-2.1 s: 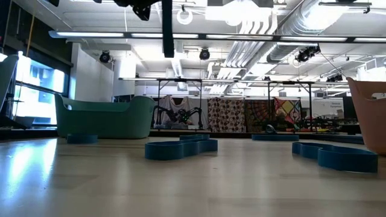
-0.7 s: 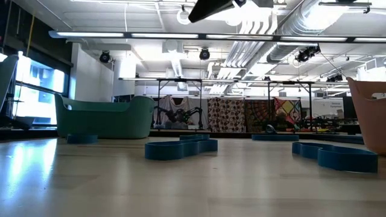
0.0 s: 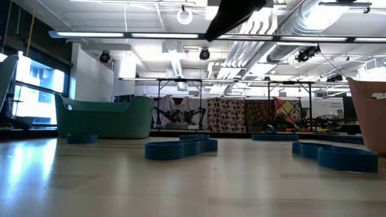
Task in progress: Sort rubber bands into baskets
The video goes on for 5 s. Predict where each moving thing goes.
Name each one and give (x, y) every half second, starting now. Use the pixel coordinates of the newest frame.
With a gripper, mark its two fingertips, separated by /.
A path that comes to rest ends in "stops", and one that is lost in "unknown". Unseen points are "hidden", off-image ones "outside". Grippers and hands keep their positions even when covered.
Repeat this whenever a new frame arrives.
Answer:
blue rubber band: (335, 157) (335, 157) (335, 157) (335, 157) (304, 142) (236, 98) (209, 42) (205, 37) (152, 34) (99, 31) (68, 29)
robot's left gripper: outside outside outside outside outside outside (180, 15)/(176, 3) (196, 23)/(192, 5) (197, 7)/(196, 2) outside outside
robot's right gripper: (206, 39)/(208, 40) (256, 71)/(253, 73) (285, 119)/(275, 115) (304, 159)/(295, 153) (263, 130)/(263, 129) (224, 58)/(224, 58) (198, 9)/(198, 9) (192, 1)/(192, 1) (192, 2)/(192, 2) (200, 7)/(203, 3) (227, 45)/(227, 45)

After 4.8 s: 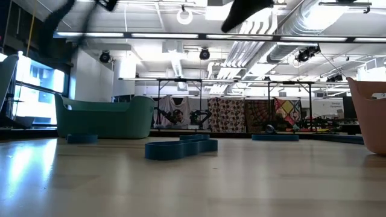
blue rubber band: (82, 139) (82, 139) (82, 139) (82, 139) (82, 139) (82, 139) (82, 139) (82, 139) (85, 136) (90, 131) (95, 127)
robot's left gripper: outside outside outside outside outside outside (82, 43)/(69, 32) (102, 92)/(94, 92) (92, 129)/(86, 132) (83, 141)/(79, 142) (103, 118)/(103, 118)
robot's right gripper: (222, 31)/(223, 29) (229, 55)/(229, 55) (228, 58)/(228, 58) (227, 59)/(227, 59) (228, 62)/(228, 62) (227, 63)/(227, 63) (226, 63)/(226, 63) (226, 64)/(226, 64) (228, 58)/(228, 58) (228, 58)/(228, 58) (225, 57)/(225, 57)

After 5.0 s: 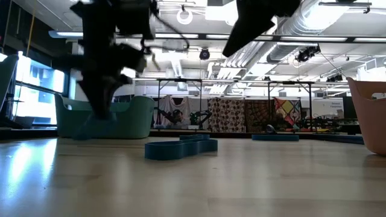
blue rubber band: (95, 127) (64, 82) (33, 38) hidden hidden hidden hidden hidden hidden hidden hidden
blue rubber band: (195, 138) (195, 138) (195, 138) (195, 138) (195, 138) (195, 138) (195, 138) (195, 138) (195, 138) (195, 136) (186, 125)
robot's left gripper: (103, 118)/(103, 118) (103, 44)/(103, 44) outside outside outside outside outside outside outside (113, 9)/(113, 9) (137, 49)/(137, 49)
robot's right gripper: (225, 57)/(225, 57) (186, 83)/(186, 83) (186, 94)/(186, 94) (186, 94)/(186, 94) (187, 95)/(187, 95) (182, 94)/(182, 94) (183, 100)/(183, 100) (191, 124)/(192, 123) (185, 138)/(189, 136) (187, 143)/(187, 143) (171, 116)/(171, 116)

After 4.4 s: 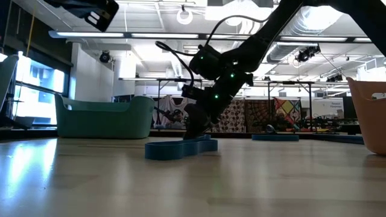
blue rubber band: (197, 139) (187, 127) (178, 116) (169, 105) (163, 99) (146, 78) (101, 36) hidden hidden hidden hidden
robot's left gripper: (104, 6)/(104, 6) (136, 46)/(136, 46) (141, 74)/(140, 74) (159, 74)/(155, 73) (157, 69)/(155, 69) (161, 50)/(161, 50) outside outside outside outside outside
robot's right gripper: (186, 143)/(188, 142) (174, 126)/(174, 126) (156, 83)/(156, 83) (150, 68)/(150, 68) (145, 58)/(145, 58) (145, 53)/(150, 58) (164, 63)/(168, 65) (167, 69)/(171, 70) (170, 76)/(175, 77) (171, 81)/(176, 82) (187, 94)/(192, 92)

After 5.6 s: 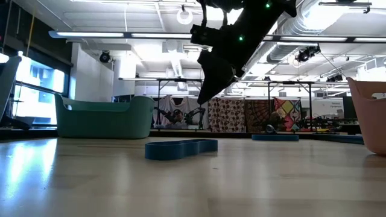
grey plastic basket: (7, 84) (7, 84) (7, 84) (10, 101) stops
robot's left gripper: outside outside outside outside outside (5, 54)/(5, 54) outside outside outside outside outside
robot's right gripper: (199, 102)/(203, 100) (200, 103)/(204, 99) (200, 102)/(204, 99) (201, 103)/(205, 100) (201, 103)/(206, 100) (201, 103)/(206, 100) (203, 104)/(207, 101) (206, 106)/(210, 102) (224, 110)/(227, 107) (230, 110)/(233, 109) (239, 118)/(239, 118)

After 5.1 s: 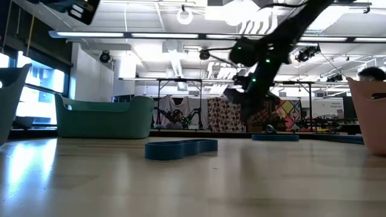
blue rubber band: (275, 137) (275, 137) (275, 137) (267, 134) (239, 109) (197, 62) (141, 52) (86, 43) (40, 36) (27, 42) (14, 48)
robot's right gripper: (241, 121)/(241, 121) (251, 126)/(256, 126) (250, 136)/(256, 135) (250, 136)/(250, 136) (228, 101)/(228, 101) (178, 31)/(178, 31) outside outside outside outside outside

